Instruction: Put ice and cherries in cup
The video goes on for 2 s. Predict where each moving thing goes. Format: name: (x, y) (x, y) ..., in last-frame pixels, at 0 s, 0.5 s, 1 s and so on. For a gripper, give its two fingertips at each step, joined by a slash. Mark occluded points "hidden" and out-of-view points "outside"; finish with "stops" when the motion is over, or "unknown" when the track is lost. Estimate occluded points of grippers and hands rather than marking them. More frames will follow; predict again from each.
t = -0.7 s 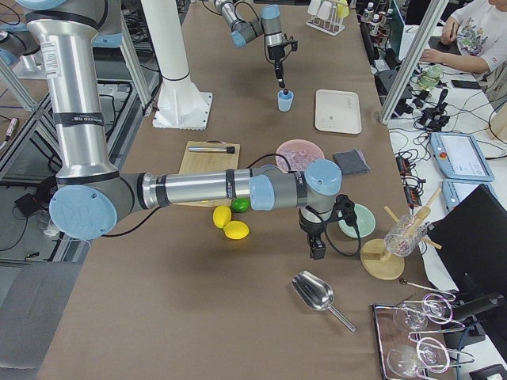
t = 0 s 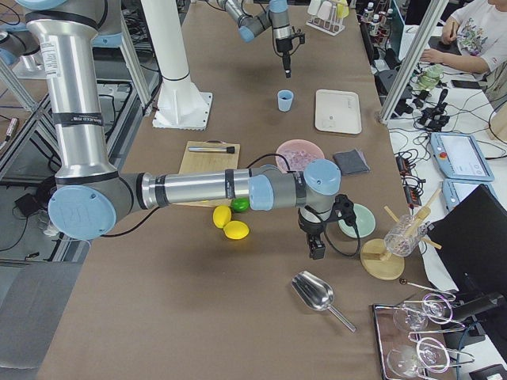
robot's left gripper: (289, 73)/(289, 78) (313, 18)/(312, 24) outside outside outside

